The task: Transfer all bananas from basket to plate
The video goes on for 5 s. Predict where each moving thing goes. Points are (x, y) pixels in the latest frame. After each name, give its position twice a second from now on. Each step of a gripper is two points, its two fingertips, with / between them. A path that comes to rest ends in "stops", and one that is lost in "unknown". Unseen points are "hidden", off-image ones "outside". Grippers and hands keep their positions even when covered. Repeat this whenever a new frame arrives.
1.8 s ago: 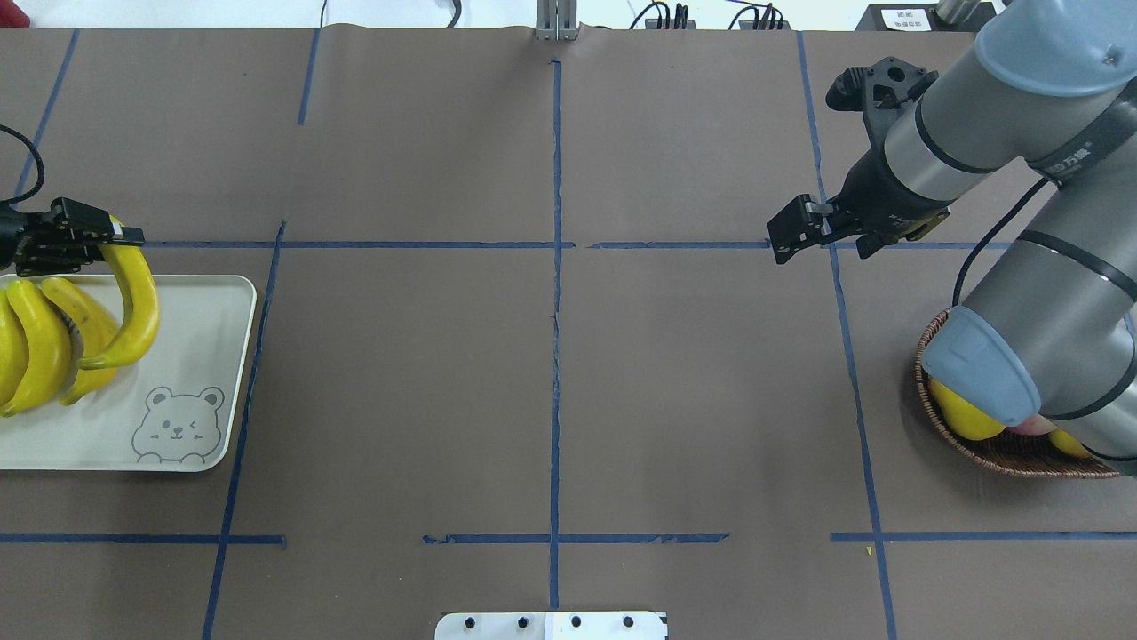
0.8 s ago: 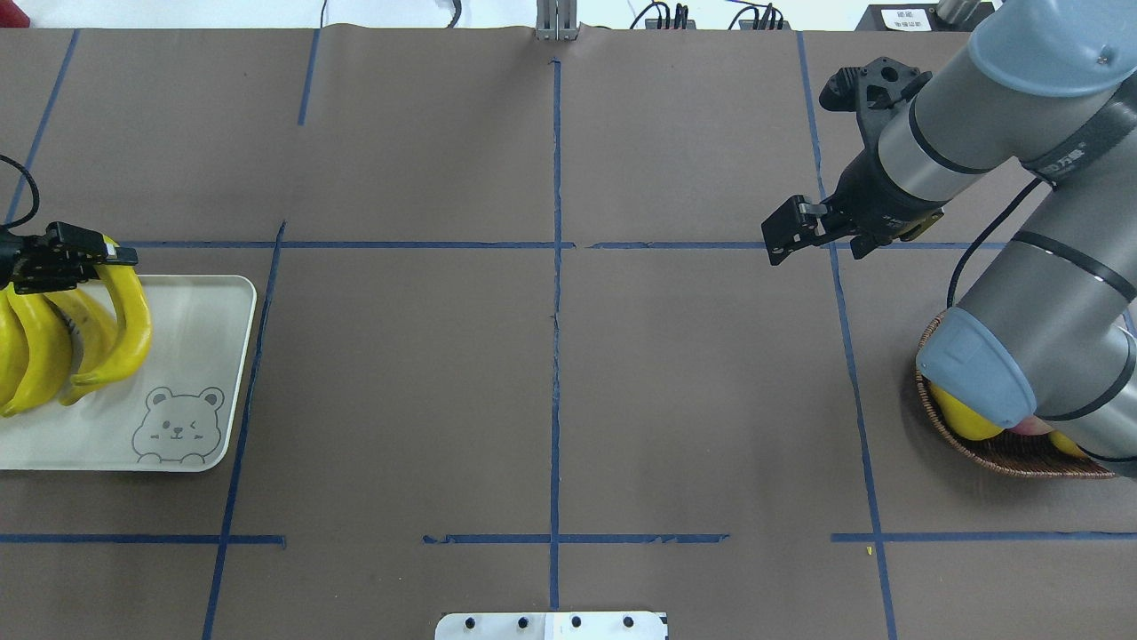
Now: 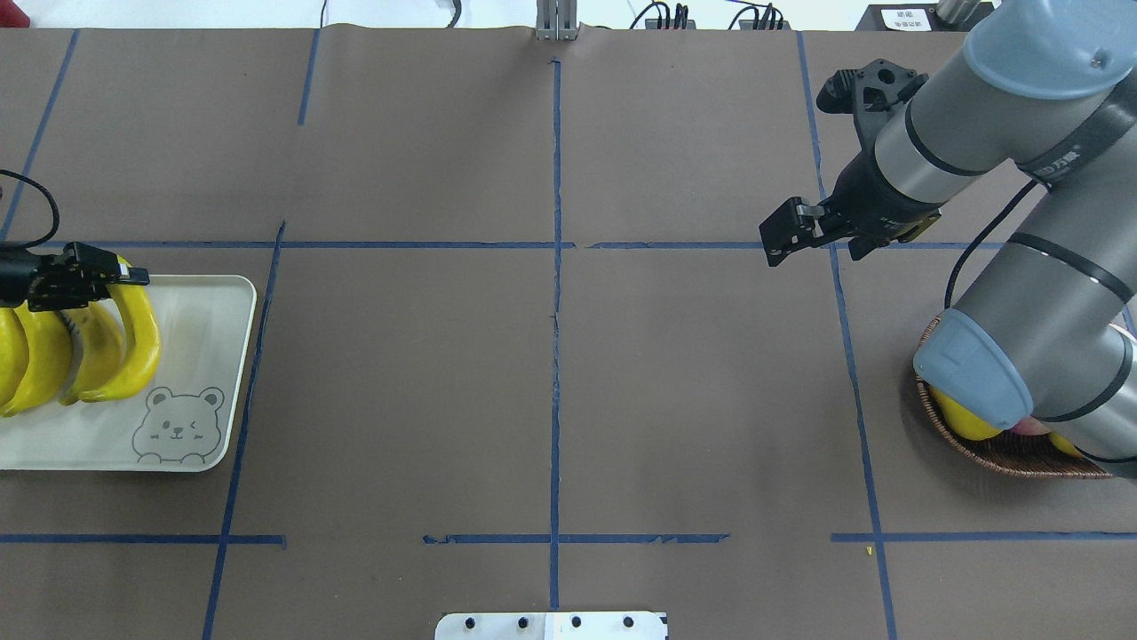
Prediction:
yellow banana: (133, 334) (149, 341) (159, 330) (167, 320) stops
robot's left gripper: (131, 290)/(145, 278) (135, 298)/(149, 285) (133, 302)/(151, 287) (104, 292)/(123, 273) (69, 279)/(100, 256) (40, 255)/(78, 248) (10, 228)/(57, 237) outside outside outside outside
robot's right gripper: (771, 260)/(846, 254) (770, 261)/(845, 256) (770, 261)/(845, 256) (770, 261)/(845, 255) (779, 256)/(854, 251) (784, 252)/(859, 247) (790, 246)/(866, 242) (829, 244)/(903, 234) (914, 226)/(984, 205) (1044, 224)/(1107, 194) outside

